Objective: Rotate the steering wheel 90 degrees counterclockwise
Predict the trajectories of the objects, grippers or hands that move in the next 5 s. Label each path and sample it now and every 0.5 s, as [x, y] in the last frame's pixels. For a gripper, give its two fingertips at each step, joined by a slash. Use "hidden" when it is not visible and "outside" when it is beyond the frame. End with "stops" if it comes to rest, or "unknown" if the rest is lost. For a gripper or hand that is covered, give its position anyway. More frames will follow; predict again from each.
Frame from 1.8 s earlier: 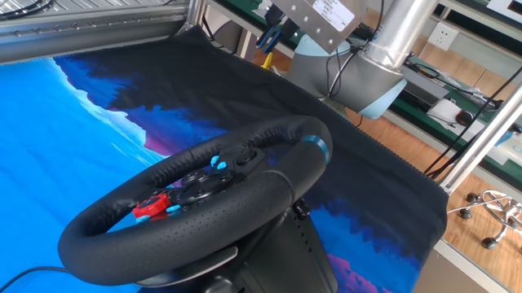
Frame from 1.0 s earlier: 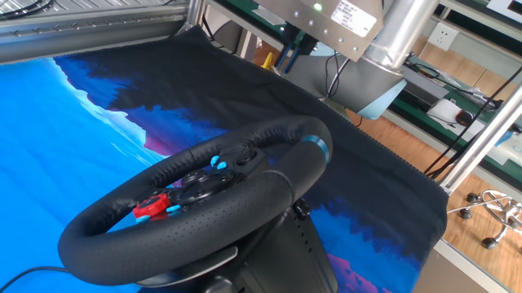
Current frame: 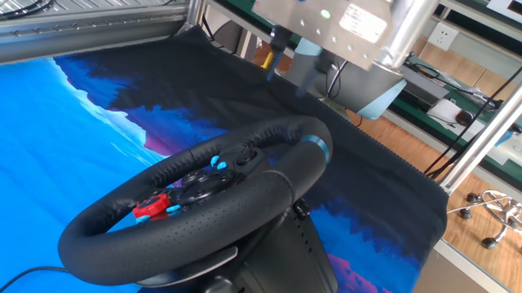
gripper: [268, 80]/[299, 95] [278, 106]/[313, 118] [280, 107]/[315, 121] [282, 107]/[316, 123] [278, 116]/[314, 132] [273, 120]/[312, 137] [266, 116]/[305, 136] [266, 116]/[304, 137] [272, 125]/[308, 146] [272, 126]/[308, 148] [270, 127]/[305, 150]

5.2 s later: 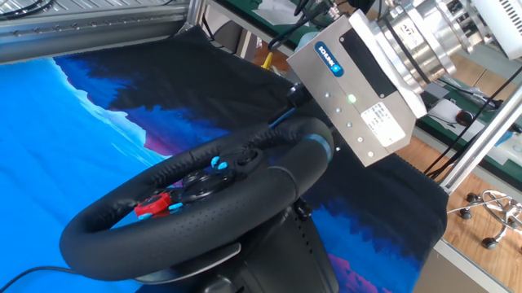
gripper: [269, 128]/[304, 151] [260, 132]/[295, 155] [252, 131]/[286, 153] [258, 132]/[293, 153] [269, 136]/[307, 155] [271, 142]/[312, 159] [270, 146]/[311, 161] [272, 147]/[313, 162] [275, 147]/[316, 163] [278, 147]/[320, 162] [283, 145]/[326, 159]

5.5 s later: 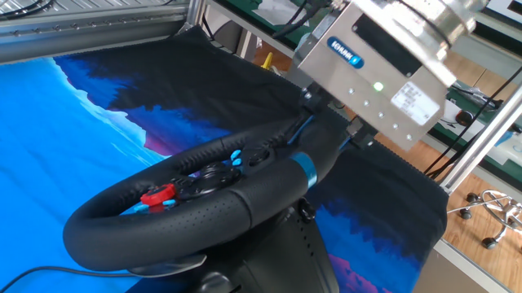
gripper: [289, 143]/[332, 156] [291, 140]/[333, 154] [293, 137]/[334, 152] [295, 131]/[335, 148] [301, 119]/[337, 140] [310, 120]/[343, 146] [309, 120]/[343, 148] [312, 122]/[348, 152] [321, 128]/[363, 159] [315, 125]/[354, 157] [309, 127]/[347, 159]

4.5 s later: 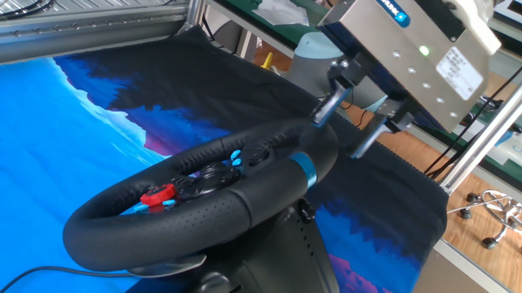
black steering wheel: [201, 194] [200, 193] [199, 193] [197, 193] [202, 192] [206, 190] [209, 187] stops
gripper: [315, 125]/[354, 157] [309, 127]/[347, 159] [302, 131]/[338, 162] [295, 134]/[329, 164] [298, 133]/[332, 152] [296, 130]/[329, 142] [297, 122]/[324, 131] [316, 115]/[330, 122] [343, 111]/[353, 116] [364, 111]/[373, 116] [380, 112]/[389, 117]

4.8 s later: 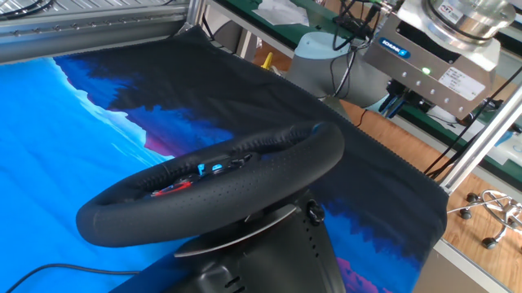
gripper: [379, 112]/[388, 117] [382, 111]/[390, 117] [380, 111]/[388, 117] [375, 113]/[383, 119] [370, 116]/[378, 121] [368, 115]/[376, 121] [360, 111]/[368, 117] [345, 108]/[360, 123] [324, 94]/[364, 136] [305, 107]/[352, 151] [294, 125]/[335, 160]

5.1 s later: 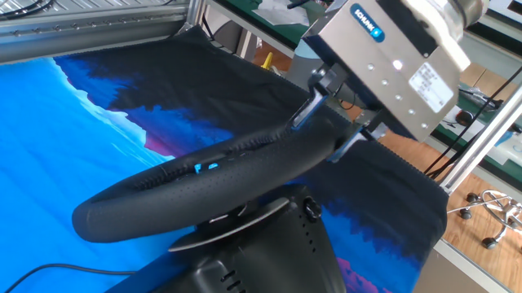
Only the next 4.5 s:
black steering wheel: [206, 180] [204, 179] [209, 179] [215, 180] stops
gripper: [293, 129]/[331, 161] [292, 129]/[326, 162] [292, 132]/[325, 159] [292, 137]/[325, 156] [291, 135]/[325, 152] [287, 124]/[325, 145] [308, 122]/[348, 149] [314, 67]/[352, 87] [297, 48]/[317, 60] [260, 66]/[269, 69]

